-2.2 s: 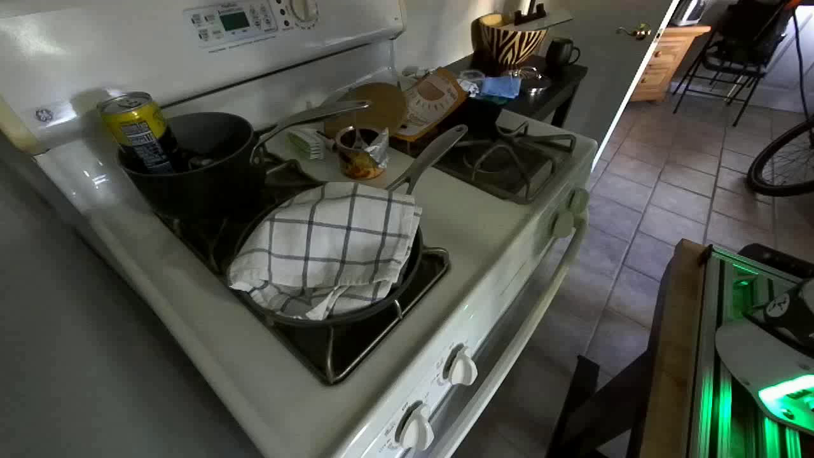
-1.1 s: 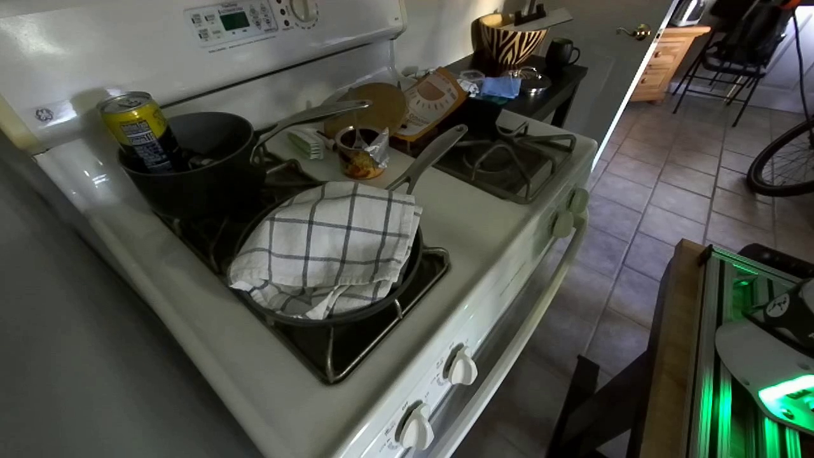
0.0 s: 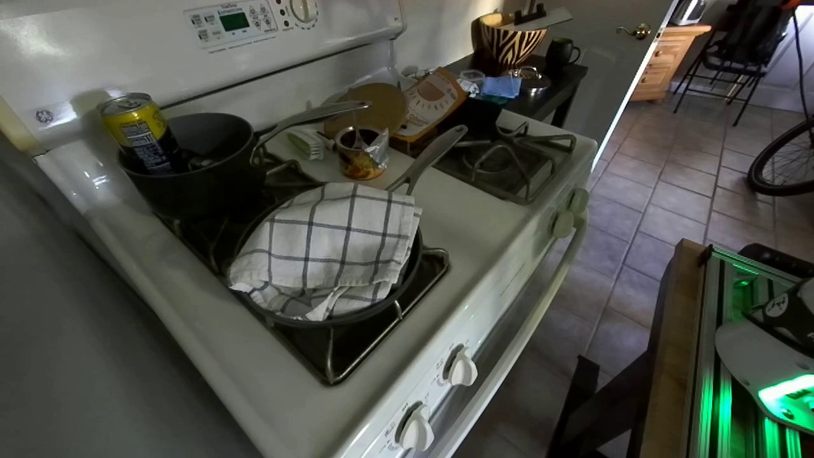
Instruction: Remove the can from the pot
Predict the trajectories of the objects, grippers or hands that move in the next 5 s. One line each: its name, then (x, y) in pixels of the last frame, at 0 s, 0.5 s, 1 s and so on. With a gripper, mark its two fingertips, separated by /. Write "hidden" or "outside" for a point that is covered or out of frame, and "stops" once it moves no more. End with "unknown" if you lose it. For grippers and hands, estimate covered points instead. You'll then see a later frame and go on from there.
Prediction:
gripper: outside outside outside (444, 11)/outside (433, 13)/outside (423, 16)/outside (300, 18)/(282, 11) (224, 25)/(198, 31) (227, 15)/(201, 30) (192, 71)/(166, 102) (168, 91)/(143, 127)

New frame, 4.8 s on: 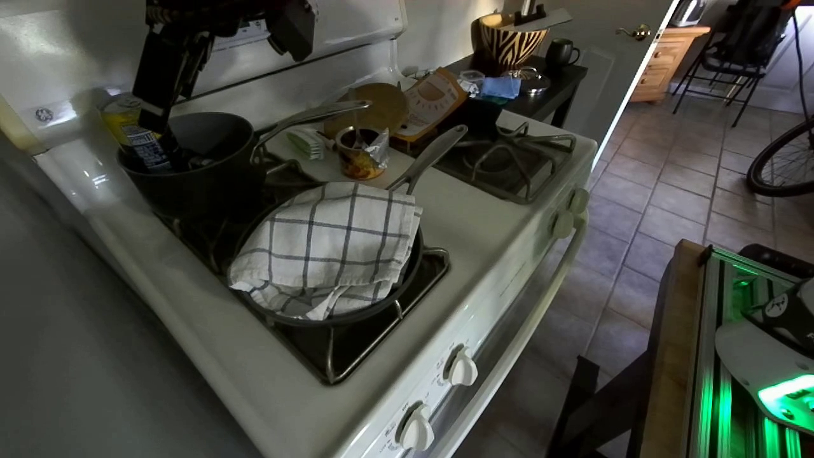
yellow and blue can: (153, 149) (153, 149) (152, 149) (150, 149) (128, 106) (166, 39) (239, 13) (296, 43) (318, 63) (323, 74) (310, 83)
gripper: (179, 95)/(155, 129) (155, 93)/(131, 129) (149, 95)/(126, 129) (140, 105)/(124, 130) (115, 67)/(96, 92) outside outside (309, 5)/(284, 13) (334, 30)/(310, 39) (333, 42)/(311, 52) (317, 45)/(295, 56)

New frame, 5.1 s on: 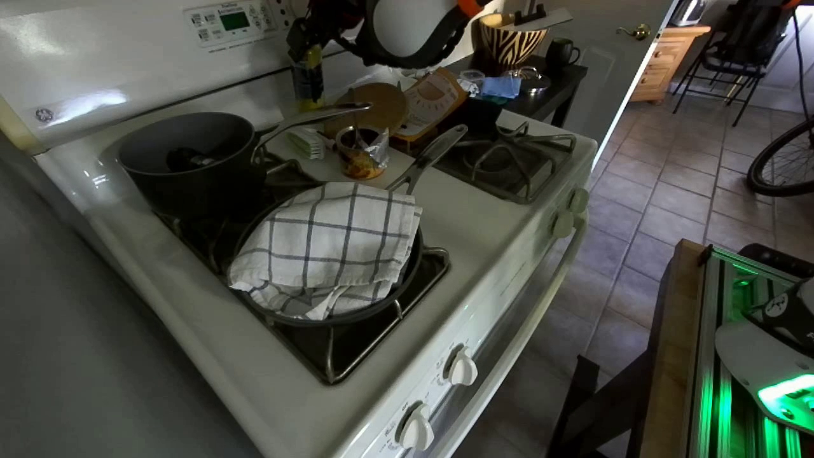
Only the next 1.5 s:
gripper: (314, 46)/(293, 58) (302, 65)/(282, 77) (296, 66)/(276, 79) (310, 51)/(282, 69)

